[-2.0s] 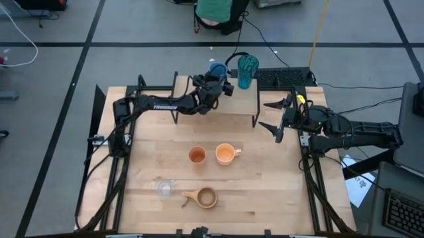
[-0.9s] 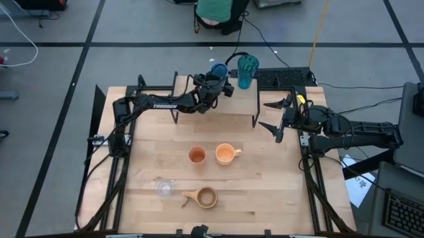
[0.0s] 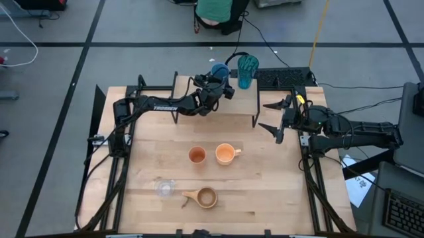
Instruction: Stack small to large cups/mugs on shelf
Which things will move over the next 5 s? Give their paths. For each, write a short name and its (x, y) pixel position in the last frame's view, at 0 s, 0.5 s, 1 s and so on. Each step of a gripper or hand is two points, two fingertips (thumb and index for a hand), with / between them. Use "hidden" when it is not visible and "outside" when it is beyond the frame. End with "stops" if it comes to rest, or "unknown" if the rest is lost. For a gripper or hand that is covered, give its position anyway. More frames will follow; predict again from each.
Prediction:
robot's left gripper: (211, 71)/(227, 78) (211, 72)/(227, 79) (211, 73)/(226, 80) (210, 72)/(226, 79) (207, 71)/(225, 79) (195, 87)/(212, 101) (187, 112)/(201, 129) (186, 140)/(196, 161) (184, 139)/(189, 160) (168, 118)/(171, 135) (176, 160)/(175, 171)
robot's right gripper: (259, 122)/(263, 105) (259, 122)/(263, 106) (259, 123)/(263, 106) (259, 123)/(263, 106) (259, 123)/(263, 106) (259, 122)/(263, 106) (255, 132)/(257, 117) (248, 149)/(249, 133) stops

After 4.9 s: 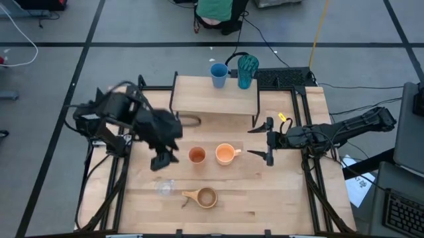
clear plastic mug: (165, 188) (165, 188) (165, 188) (165, 188) (165, 188) (165, 188) (165, 188) (164, 187) (164, 185) (171, 174) (185, 149)
robot's left gripper: (178, 151)/(178, 162) (157, 177)/(156, 185) (149, 174)/(148, 186) (150, 179)/(149, 190) (159, 189)/(157, 199) (160, 193)/(158, 202) (160, 192)/(158, 201) (158, 192)/(157, 196) (158, 193)/(158, 193) (162, 187)/(162, 187) (177, 167)/(177, 167)

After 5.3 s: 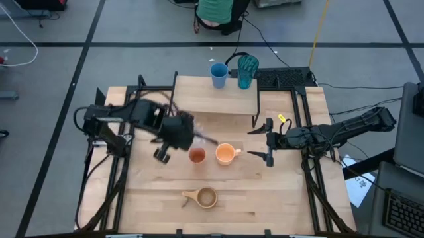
clear plastic mug: (193, 134) (192, 91) (192, 74) (194, 76) (195, 78) stops
human hand: outside outside (159, 237)/(166, 221) (160, 236)/(168, 220) (162, 236)/(172, 218) (163, 236)/(173, 216) (160, 236)/(169, 221) (156, 237)/(164, 226) outside outside outside
robot's left gripper: (185, 143)/(185, 143) (184, 95)/(184, 95) (187, 77)/(187, 77) (185, 81)/(185, 81) (186, 82)/(186, 82) (189, 80)/(188, 82) (189, 79)/(188, 81) (187, 76)/(186, 78) (183, 68)/(183, 71) (185, 99)/(186, 102) (188, 134)/(187, 137)

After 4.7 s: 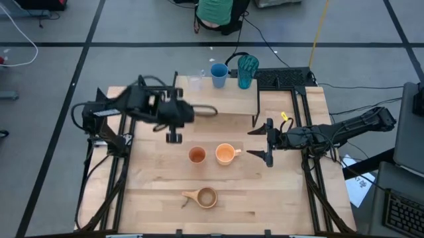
robot's left gripper: (188, 114)/(188, 118) (188, 144)/(187, 147) (190, 156)/(190, 159) (196, 171)/(196, 174) (198, 169)/(198, 172) (198, 166)/(198, 169) (198, 165)/(198, 168) (197, 166)/(197, 169) (189, 156)/(188, 167) (191, 156)/(187, 166) (197, 157)/(193, 166)
robot's right gripper: (246, 150)/(248, 134) (246, 150)/(247, 134) (246, 149)/(247, 132) (243, 154)/(244, 139) (237, 163)/(239, 150) (235, 162)/(237, 148) (235, 161)/(236, 146) (231, 164)/(231, 149) (231, 165)/(230, 150) (229, 165)/(229, 150) (231, 168)/(230, 153)

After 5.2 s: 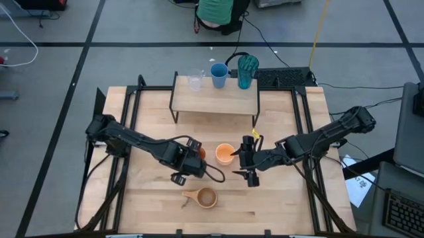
terracotta plastic cup: (197, 157) (198, 157) (198, 152) (203, 151) (206, 152) (208, 152) (209, 151) (218, 158) (236, 152) (238, 148) (236, 146)
robot's left gripper: (195, 159)/(192, 165) (195, 162)/(195, 163) (195, 160)/(195, 160) (196, 159)/(196, 159) (197, 160)/(197, 160) (200, 161)/(200, 161) (204, 158)/(203, 161) (192, 144)/(194, 158) (198, 154)/(201, 165) (213, 144)/(214, 162) (221, 145)/(221, 164)
robot's right gripper: (232, 171)/(231, 156) (233, 174)/(232, 159) (232, 172)/(231, 157) (221, 164)/(224, 147) (211, 164)/(217, 144) (208, 162)/(214, 145) (209, 159)/(213, 145) (220, 166)/(223, 151) (233, 165)/(232, 149) (233, 158)/(233, 143) (229, 155)/(229, 141)

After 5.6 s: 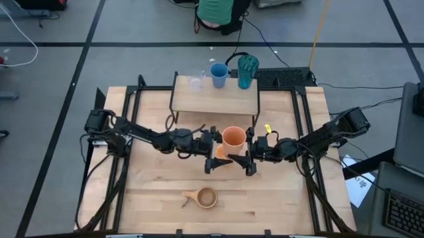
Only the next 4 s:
robot's right gripper: (228, 154)/(228, 140) (227, 155)/(227, 141) (227, 156)/(227, 142) (226, 155)/(227, 141) (238, 157)/(239, 138) (252, 145)/(255, 125) (246, 161)/(245, 139) (239, 164)/(236, 144) (237, 155)/(236, 147)

